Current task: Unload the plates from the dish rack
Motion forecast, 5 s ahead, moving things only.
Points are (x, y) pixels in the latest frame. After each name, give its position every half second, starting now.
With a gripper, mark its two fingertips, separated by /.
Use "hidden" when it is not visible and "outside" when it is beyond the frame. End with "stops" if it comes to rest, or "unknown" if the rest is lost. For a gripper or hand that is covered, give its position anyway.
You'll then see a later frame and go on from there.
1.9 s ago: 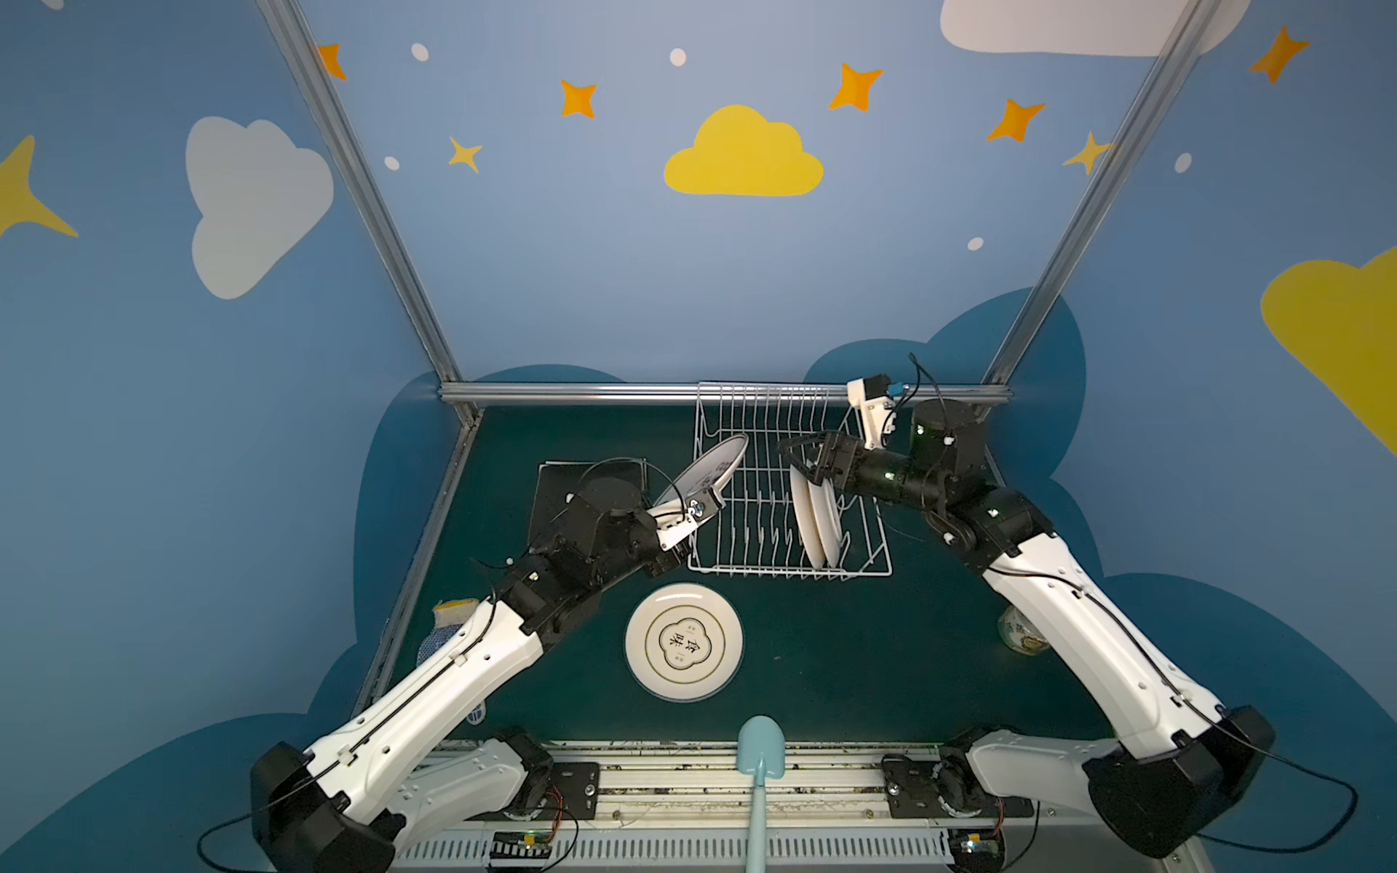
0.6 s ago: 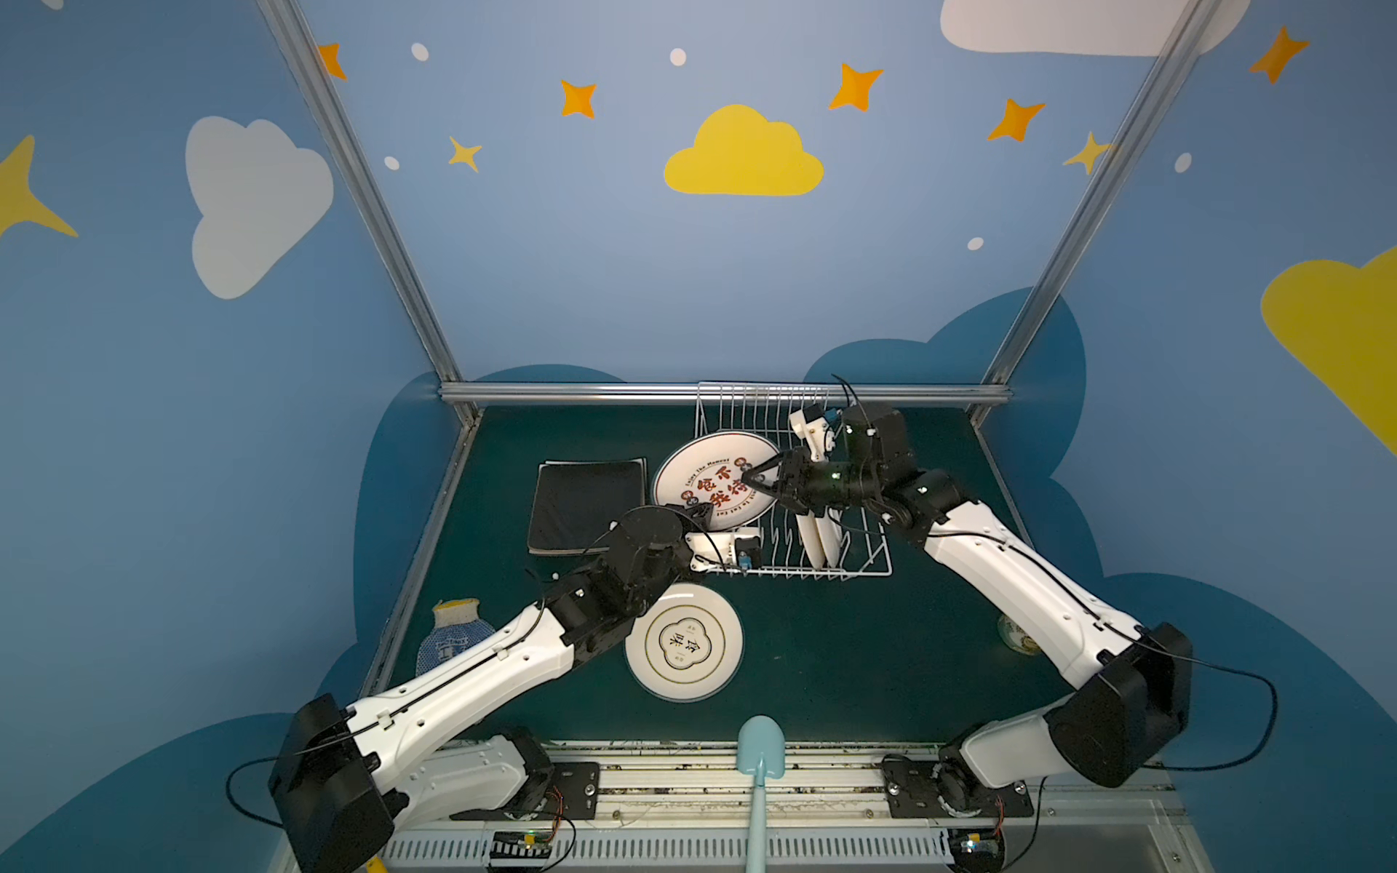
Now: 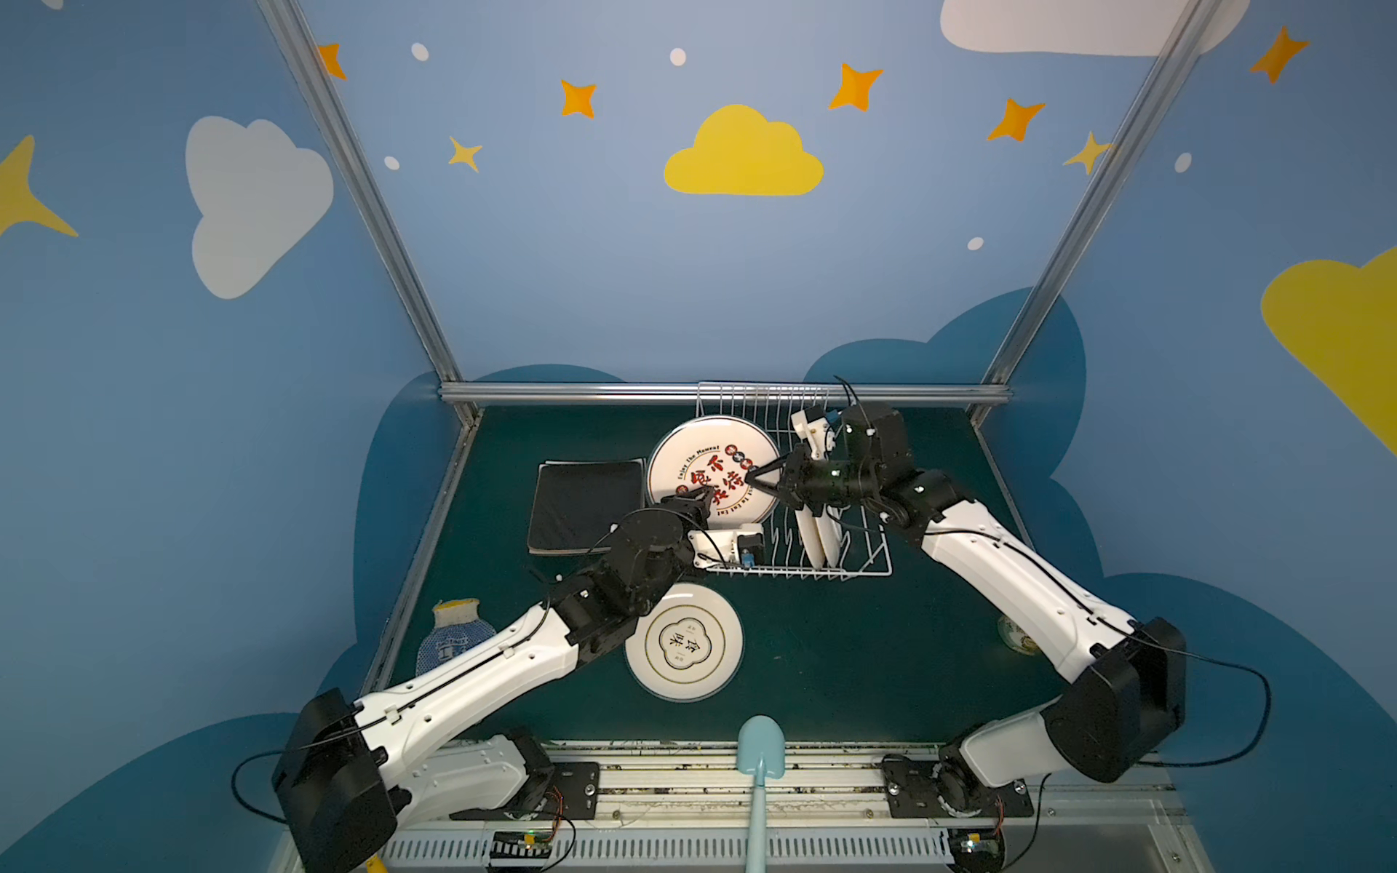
white plate with red characters: (714, 471) (753, 458) (768, 458) (775, 461) (763, 469) (751, 476) (747, 478) (747, 478) (747, 476) (719, 480) (689, 526)
robot's left gripper: (710, 487)/(715, 516) (684, 465)/(719, 520) (621, 416)/(685, 448) (633, 451)/(675, 438) (681, 469)/(705, 448) (708, 481)/(722, 468) (720, 485)/(727, 478) (721, 481)/(723, 479) (724, 482)/(726, 480) (690, 477)/(692, 474) (659, 529)/(662, 527)
robot's right gripper: (749, 477)/(751, 478) (784, 465)/(785, 467) (808, 466)/(809, 468) (808, 467)/(810, 468) (795, 474)/(796, 475) (783, 478)/(784, 479) (778, 480)/(779, 481) (774, 478)/(775, 479) (768, 470)/(782, 483) (792, 478)/(825, 470) (798, 522)/(826, 481)

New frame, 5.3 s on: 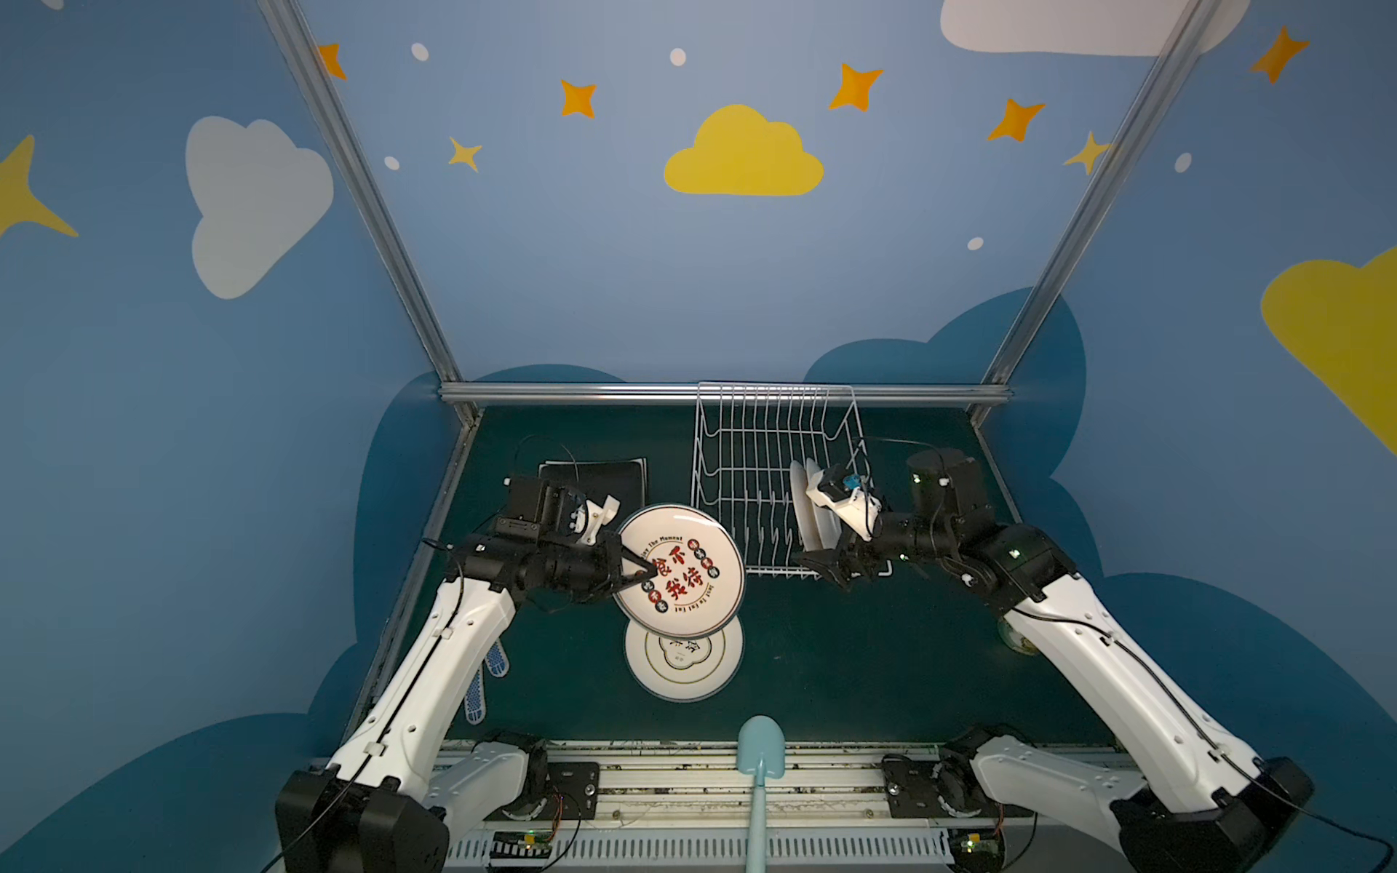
white plate with red characters: (679, 572) (673, 617) (675, 630) (678, 634) stops
robot's left gripper: (650, 574)/(653, 572) (645, 633)/(649, 631) (653, 636)/(656, 634) (654, 640)/(669, 629) (636, 641)/(676, 617) (623, 640)/(667, 620) (614, 630)/(661, 608) (617, 554)/(662, 534) (664, 505)/(709, 489) (730, 484)/(766, 470) (776, 490)/(797, 482)
robot's right gripper: (796, 555)/(817, 505) (790, 578)/(805, 524) (786, 581)/(801, 526) (783, 582)/(799, 529) (781, 585)/(798, 532) (779, 585)/(796, 531) (786, 592)/(803, 539) (807, 585)/(836, 535) (829, 551)/(874, 524) (849, 537)/(898, 527) (857, 532)/(907, 524)

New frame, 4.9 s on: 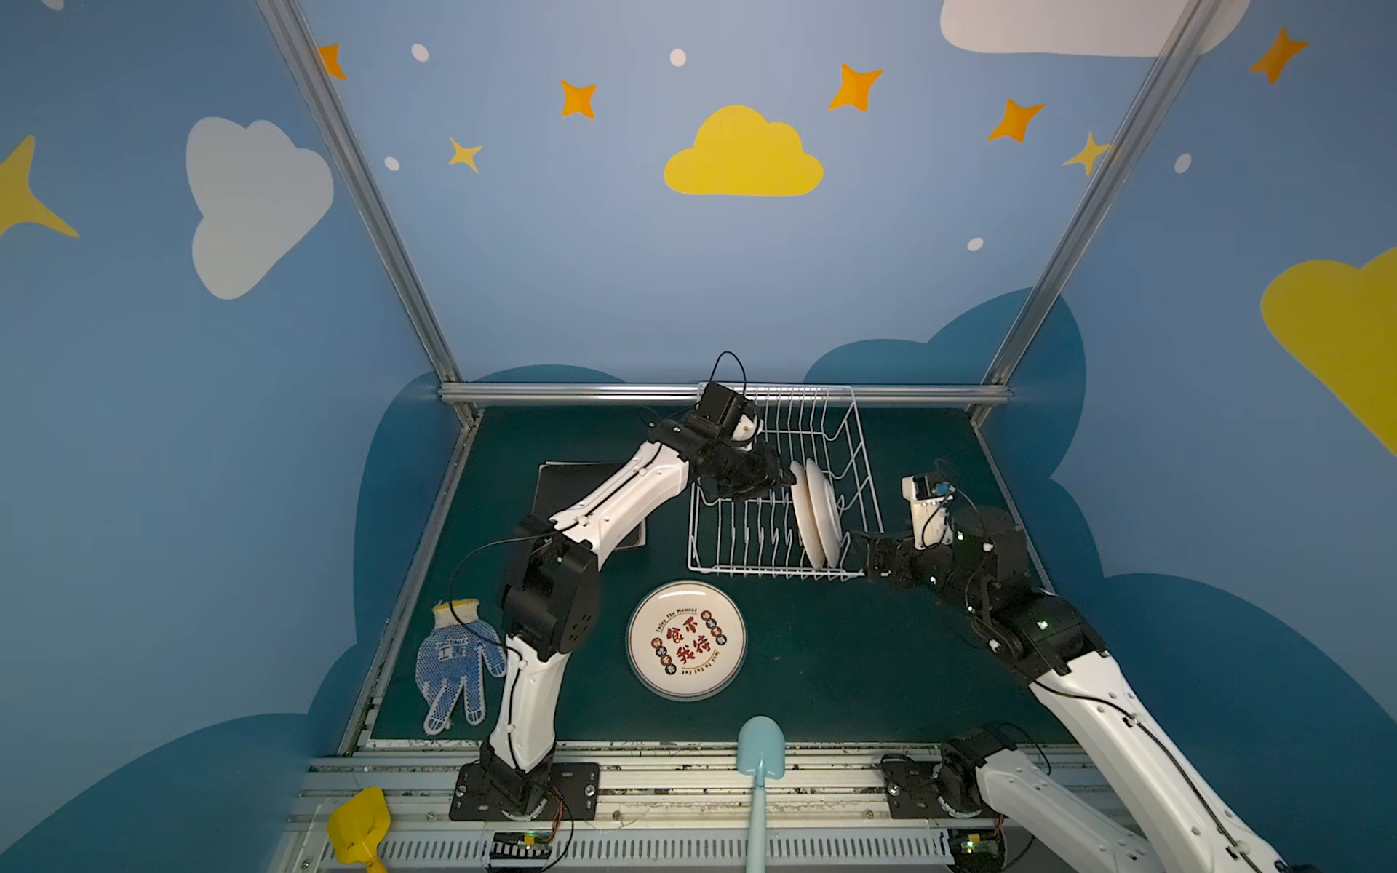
white plate with orange sunburst: (806, 515) (806, 515) (806, 515) (806, 515) (804, 515) (802, 515) (798, 513) (781, 505) (764, 494) (741, 474) (707, 458)
robot's left gripper: (770, 487)/(794, 478) (792, 502)/(810, 496) (799, 504)/(813, 500) (805, 510)/(817, 507) (812, 514)/(816, 513) (812, 511)/(815, 510) (810, 507)/(813, 506) (797, 503)/(801, 502) (769, 494)/(772, 492) (751, 488)/(753, 486) (711, 474)/(714, 474)
robot's right gripper: (856, 533)/(906, 524) (860, 530)/(910, 523) (862, 529)/(913, 522) (861, 527)/(912, 521) (862, 526)/(912, 520) (862, 525)/(912, 520) (862, 524)/(912, 518) (862, 522)/(911, 517) (858, 520)/(907, 516) (855, 506)/(903, 504) (840, 478)/(880, 487)

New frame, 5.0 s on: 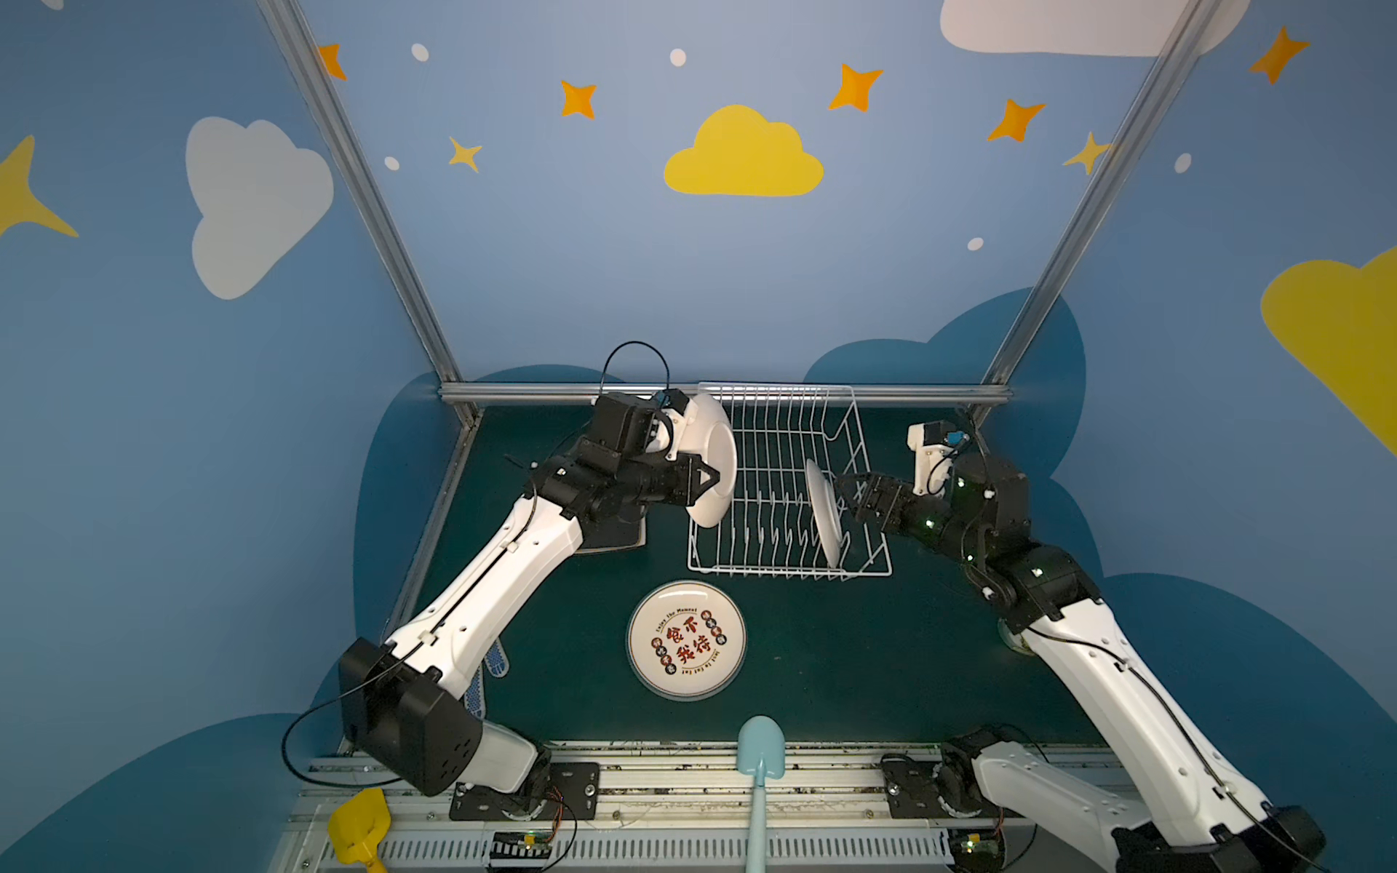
white plate with orange sunburst: (707, 458) (707, 467) (703, 476) (727, 493) (738, 493) (739, 491) (744, 486) (770, 468) stops
robot's left gripper: (711, 474)/(714, 474) (694, 501)/(697, 504) (689, 508)/(692, 512) (709, 517)/(710, 521) (719, 514)/(720, 518) (722, 511)/(723, 515) (718, 485)/(728, 534) (701, 463)/(737, 518) (687, 431)/(739, 468) (689, 454)/(728, 453) (723, 476)/(745, 466)
robot's right gripper: (840, 478)/(880, 487) (816, 447)/(849, 461) (780, 445)/(812, 458) (762, 457)/(794, 469) (763, 476)/(782, 486) (770, 493)/(775, 496) (773, 485)/(775, 486) (802, 466)/(804, 468) stops

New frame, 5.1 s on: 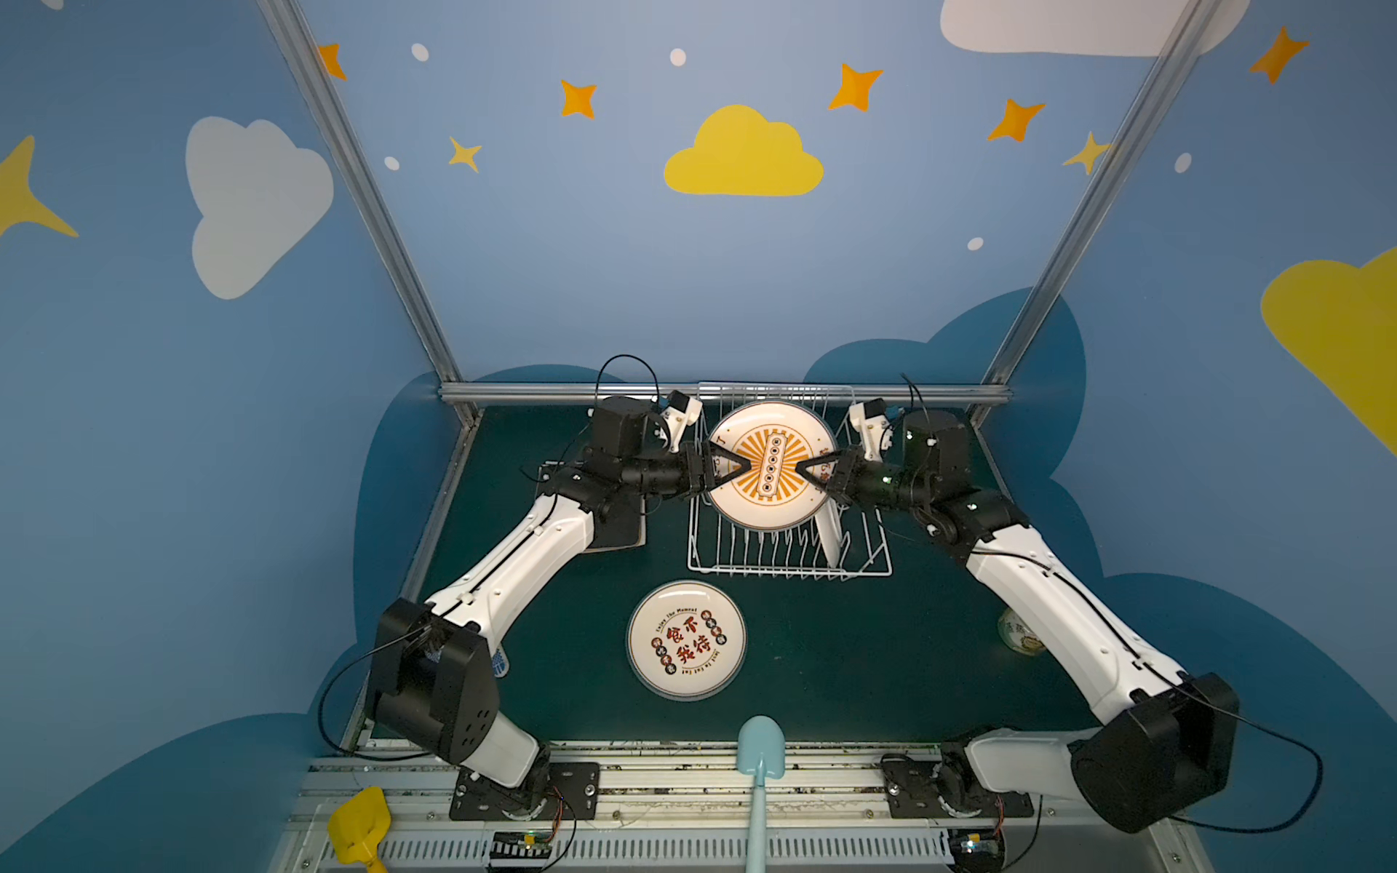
white plate with orange sunburst: (771, 465) (768, 456) (771, 459) (756, 463) (717, 506) (677, 588) (671, 636) stops
robot's left gripper: (728, 473)/(748, 464) (739, 468)/(744, 465) (743, 463)/(744, 463) (724, 465)/(726, 464) (685, 511)/(687, 510) (642, 604)/(645, 603) (641, 648)/(643, 647) (649, 639)/(651, 637) (649, 642)/(659, 635) (633, 642)/(669, 621) (623, 642)/(666, 618)
robot's right gripper: (800, 466)/(801, 467) (796, 460)/(798, 462) (796, 455)/(803, 462) (804, 460)/(834, 459) (797, 509)/(829, 472) (795, 545)/(822, 496) (793, 564)/(819, 515) (788, 594)/(806, 543) (787, 607)/(802, 555) stops

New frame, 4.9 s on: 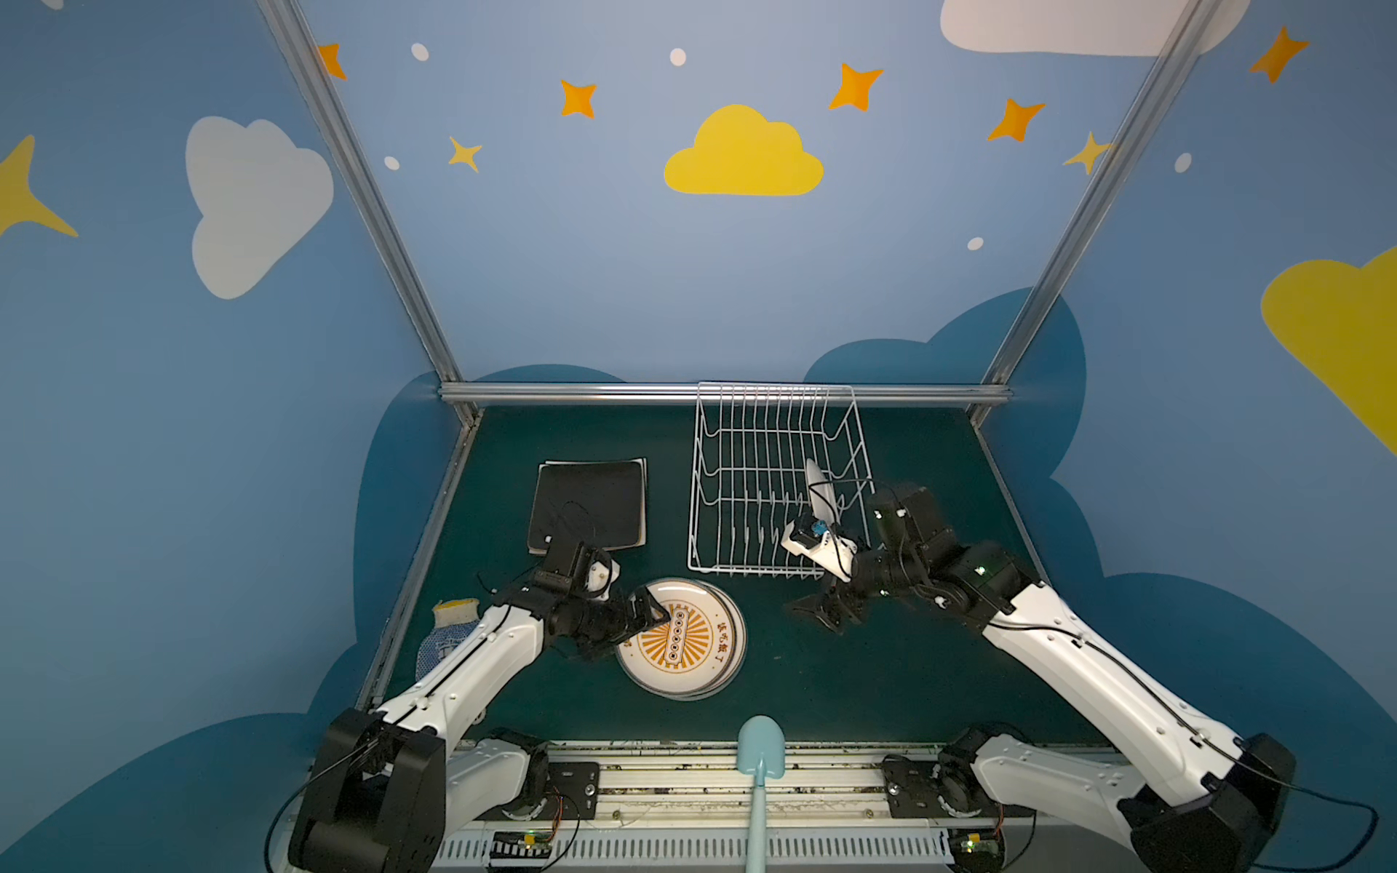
robot's left gripper: (626, 642)/(667, 619) (620, 642)/(666, 621) (618, 623)/(666, 606) (626, 548)/(676, 534) (691, 522)/(740, 510) (762, 493)/(807, 483) (805, 499)/(843, 496) (810, 518)/(839, 517) (814, 516)/(833, 514) (830, 511)/(834, 510) (832, 499)/(835, 498)
robot's right gripper: (787, 607)/(801, 556) (787, 608)/(801, 556) (797, 598)/(816, 544) (830, 553)/(874, 510) (866, 540)/(922, 520) (869, 554)/(924, 540) (874, 553)/(929, 542) (875, 552)/(930, 542) stops

